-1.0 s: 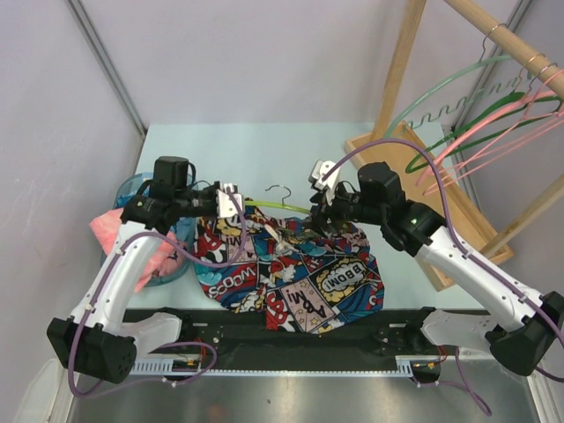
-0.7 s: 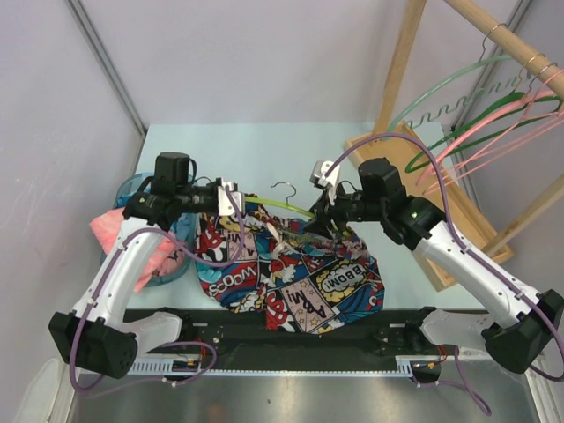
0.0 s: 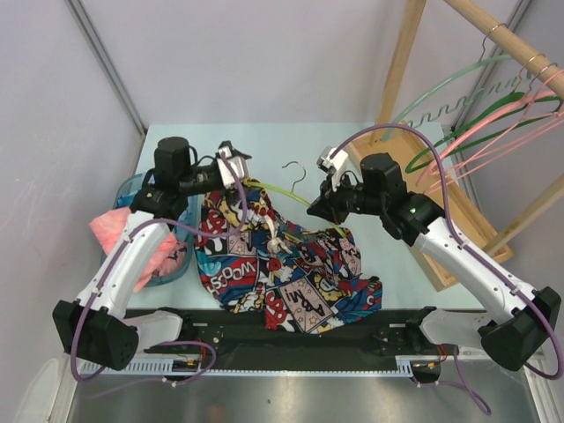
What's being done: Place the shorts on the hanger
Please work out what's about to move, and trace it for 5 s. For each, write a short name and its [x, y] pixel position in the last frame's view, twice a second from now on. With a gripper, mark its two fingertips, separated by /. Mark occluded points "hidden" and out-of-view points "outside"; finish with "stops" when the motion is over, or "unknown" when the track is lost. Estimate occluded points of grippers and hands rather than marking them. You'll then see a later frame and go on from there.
colorful comic-print shorts: [285, 262] [285, 255] [286, 252] [290, 250] [288, 238] [296, 223] [302, 209] [342, 175] [385, 139] [395, 132] [398, 128]
lime green hanger: [291, 202] [291, 192] [289, 188] [289, 178] [286, 164] [291, 150] [310, 125] [373, 89] [415, 52] [428, 39] [433, 33]
robot's left gripper: [252, 159]/[260, 187] [262, 150]/[271, 177] [283, 166]/[283, 178] [282, 163]/[282, 163] [283, 145]/[283, 145] [283, 125]/[289, 144] [256, 97]/[278, 128] [249, 100]/[272, 131] [253, 91]/[277, 124] [253, 95]/[277, 127] [250, 99]/[274, 130]
robot's right gripper: [310, 208]/[310, 208] [310, 195]/[310, 195] [308, 196]/[308, 196] [307, 195]/[319, 184] [311, 197]/[315, 192] [312, 185]/[312, 185] [322, 160]/[322, 160] [358, 125]/[358, 125] [387, 91]/[387, 91] [389, 63]/[389, 63] [392, 53]/[392, 53]

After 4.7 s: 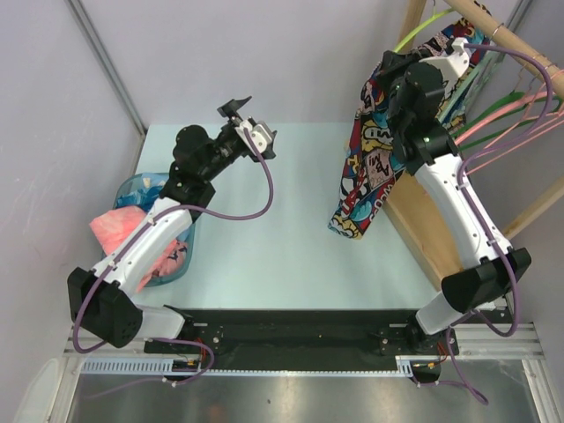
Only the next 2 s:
robot's left gripper: [252, 98]/[276, 130] [248, 103]/[273, 133] [237, 101]/[265, 129] [232, 115]/[261, 136] [210, 130]/[238, 146]
robot's right gripper: [390, 54]/[390, 54] [393, 51]/[393, 51] [383, 40]/[391, 52] [387, 37]/[407, 53] [323, 123]/[352, 105]

